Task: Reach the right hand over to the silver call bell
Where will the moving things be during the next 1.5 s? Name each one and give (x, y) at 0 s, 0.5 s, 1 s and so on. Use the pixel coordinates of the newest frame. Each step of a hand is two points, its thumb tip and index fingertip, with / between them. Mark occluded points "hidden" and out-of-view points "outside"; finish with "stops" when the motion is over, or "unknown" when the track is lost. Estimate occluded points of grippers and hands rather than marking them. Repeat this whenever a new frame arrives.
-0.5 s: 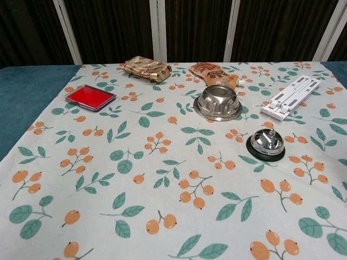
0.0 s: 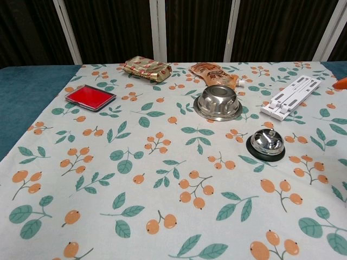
robot hand: (346, 111)/(333, 86) (312, 124)/(274, 103) (292, 143)/(258, 124) (284, 133)/(252, 114)

